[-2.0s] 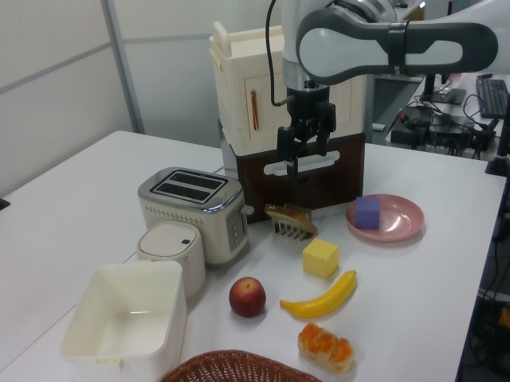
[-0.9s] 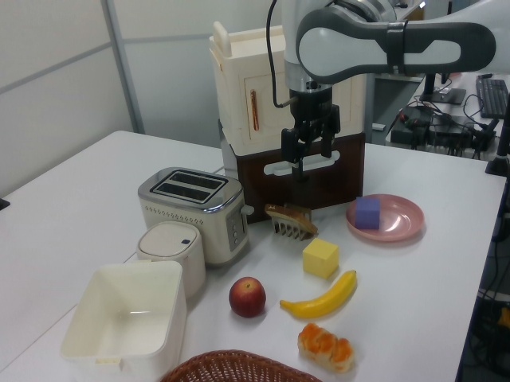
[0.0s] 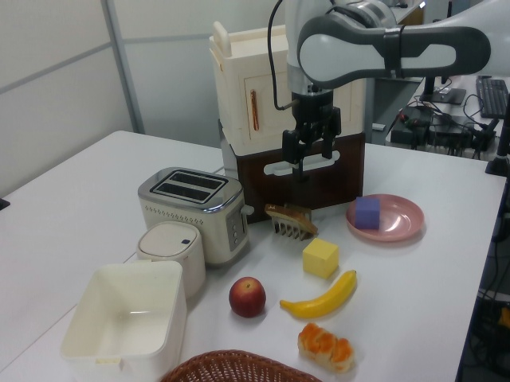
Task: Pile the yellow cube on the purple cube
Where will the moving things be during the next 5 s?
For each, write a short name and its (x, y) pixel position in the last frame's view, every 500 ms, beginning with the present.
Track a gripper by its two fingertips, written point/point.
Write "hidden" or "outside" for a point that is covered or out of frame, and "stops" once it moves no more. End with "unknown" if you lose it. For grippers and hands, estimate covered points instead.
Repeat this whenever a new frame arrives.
gripper: (326, 159)/(299, 177) (332, 171)/(305, 189) (345, 178)/(317, 195) (338, 199)/(311, 216) (330, 221)/(307, 242) (333, 226)/(311, 248) (334, 235)/(312, 257) (331, 232)/(309, 255) (331, 231)/(309, 253) (328, 239)/(307, 262) (325, 249)/(308, 269)

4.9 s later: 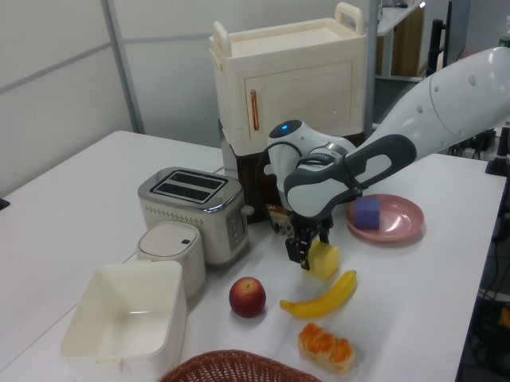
yellow cube: (320, 259) (318, 257) (333, 199) (368, 171) (375, 168) (373, 174) (368, 182) (367, 186) stops
gripper: (325, 247)/(306, 269) (322, 249)/(309, 263) (339, 189)/(323, 201) (376, 164)/(358, 171) (384, 160)/(366, 165) (381, 169)/(363, 175) (376, 176)/(359, 182) (375, 181)/(358, 187) stops

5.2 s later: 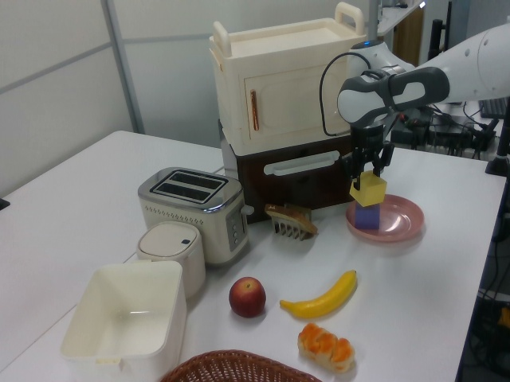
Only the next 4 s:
gripper: (376, 183)/(359, 189) (381, 180)/(355, 189) (382, 179)/(354, 189) (377, 143)/(346, 153) (331, 146)/(301, 160) (298, 165)/(267, 183) (310, 151)/(281, 165) (313, 148)/(284, 161) (314, 148)/(286, 161)

